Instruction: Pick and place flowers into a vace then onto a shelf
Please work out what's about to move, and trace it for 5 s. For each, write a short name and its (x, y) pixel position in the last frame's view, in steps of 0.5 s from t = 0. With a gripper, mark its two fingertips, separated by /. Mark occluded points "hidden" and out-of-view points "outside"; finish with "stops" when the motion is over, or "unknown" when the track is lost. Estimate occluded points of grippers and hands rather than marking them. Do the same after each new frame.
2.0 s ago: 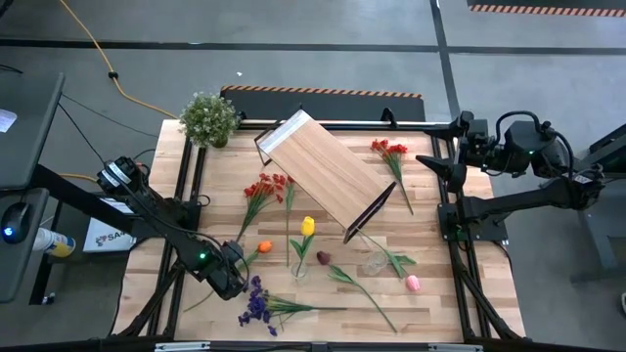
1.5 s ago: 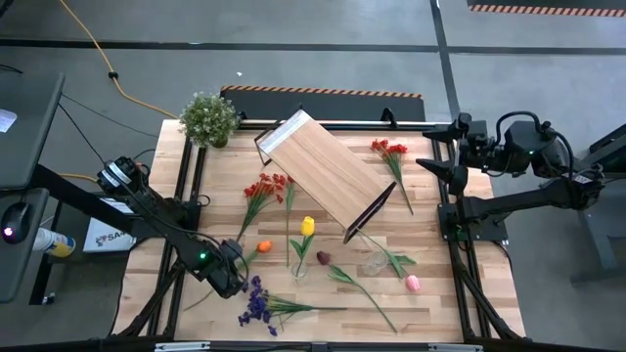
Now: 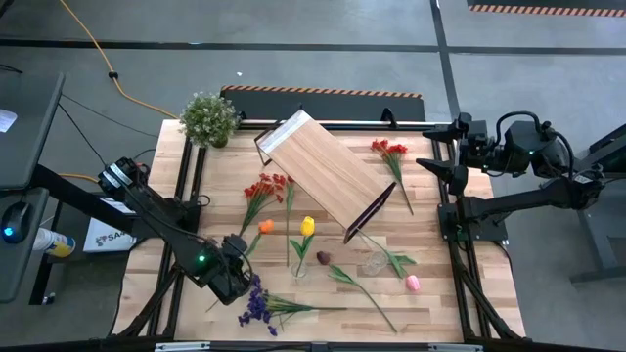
orange tulip: (244, 259) (251, 236) (257, 214) (256, 206) (250, 214) (245, 222) (248, 237) (261, 247) (279, 246) (288, 248) (293, 251)
robot's left gripper: (240, 263)/(240, 263) (248, 235)/(249, 236) (256, 225)/(257, 226) (260, 216)/(261, 217) (256, 223)/(257, 224) (250, 238)/(250, 239) (259, 248)/(260, 249) (270, 259)/(271, 261) (285, 247)/(286, 248) (290, 248)/(291, 249) (294, 247)/(295, 248)

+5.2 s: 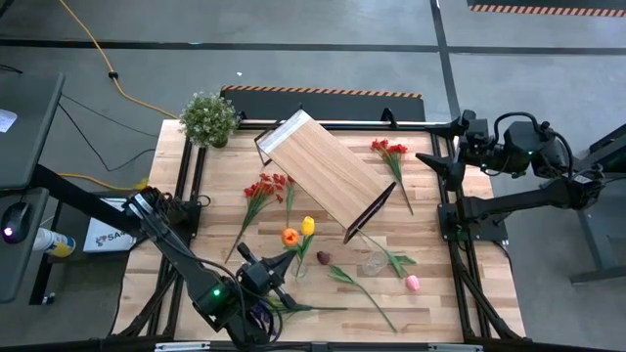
orange tulip: (294, 252) (295, 254) (297, 255) (298, 255) (314, 261) stops
robot's left gripper: (295, 249)/(297, 250) (297, 252)/(298, 254) (298, 254)/(300, 255) (298, 254)/(302, 259) (300, 257)/(302, 260) (299, 258)/(303, 263) (300, 279)/(304, 284) (286, 308)/(289, 312) (280, 313)/(283, 317) (268, 314)/(272, 317) (262, 306)/(266, 310)
robot's right gripper: (414, 155)/(421, 130) (414, 155)/(421, 130) (414, 156)/(421, 131) (414, 156)/(421, 131) (414, 156)/(421, 131) (414, 156)/(421, 131) (414, 156)/(421, 131) (414, 162)/(418, 137) (423, 205)/(412, 183) (418, 240)/(403, 220) (428, 271)/(418, 252)

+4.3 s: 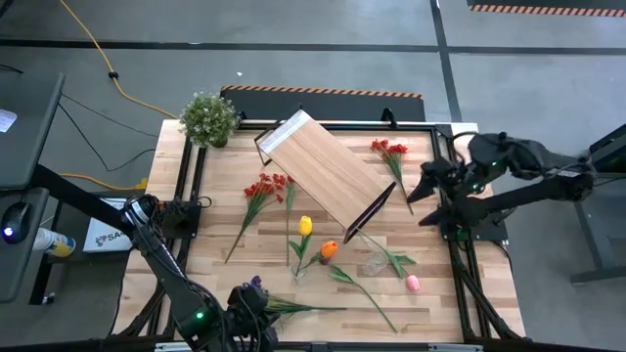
robot's left gripper: (276, 313)/(279, 317) (263, 308)/(267, 312) (261, 304)/(265, 308) (260, 303)/(264, 306) stops
robot's right gripper: (419, 225)/(405, 204) (429, 267)/(413, 248) (424, 283)/(420, 263) (411, 328)/(410, 304) (392, 332)/(398, 308) (376, 315)/(386, 293) (374, 309)/(386, 288) (375, 312)/(389, 292) (375, 312)/(389, 292) (372, 309)/(386, 289) (369, 313)/(382, 293)

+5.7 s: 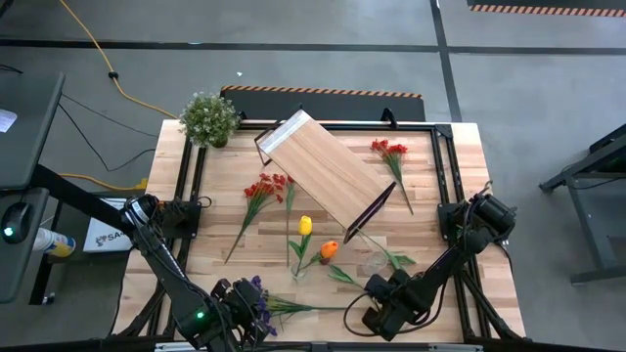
robot's right gripper: (368, 309)/(382, 291) (371, 307)/(383, 292) (373, 308)/(385, 295) (380, 309)/(393, 296) (378, 305)/(391, 294) (379, 304)/(390, 296) (382, 303)/(389, 297) (383, 303)/(384, 302) (383, 304)/(383, 304) (385, 309)/(385, 309) (384, 315)/(384, 315)

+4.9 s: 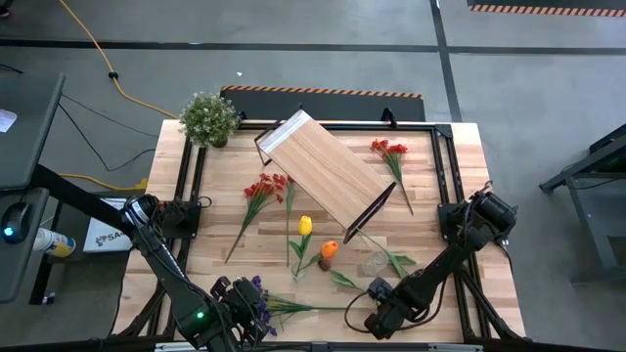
dark purple tulip: (358, 290) (360, 291) (368, 310) (346, 326) (317, 301) (310, 267) (302, 266) (304, 273) (307, 281) (299, 277) (291, 273)
robot's left gripper: (256, 302)/(259, 306) (256, 302)/(259, 306) (256, 302)/(259, 306) (254, 304)/(258, 308) (259, 312)/(262, 316) stops
robot's right gripper: (385, 314)/(385, 314) (391, 316)/(391, 316) (413, 332)/(413, 332) outside (341, 329)/(341, 329) (313, 283)/(313, 283) (294, 269)/(294, 269) (297, 280)/(297, 280) (302, 284)/(302, 284) (305, 290)/(305, 290) (305, 280)/(305, 280)

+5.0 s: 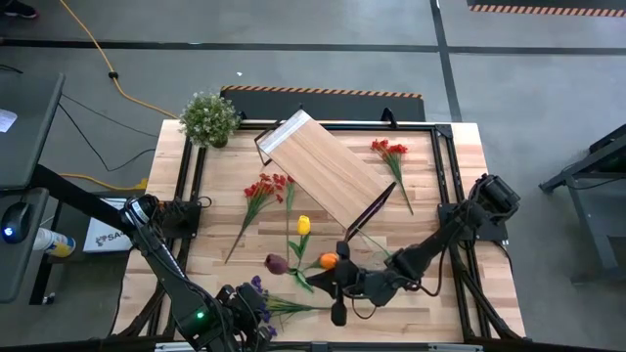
dark purple tulip: (291, 273) (291, 274) (292, 275) (296, 283) (300, 292) (302, 298) (293, 294) (286, 290) (283, 289) stops
robot's right gripper: (305, 280)/(305, 280) (310, 282)/(310, 282) (309, 274)/(309, 274) (324, 289)/(324, 289) (317, 292)/(317, 292) (307, 287)/(307, 287) (296, 279)/(296, 279) (294, 270)/(294, 270) stops

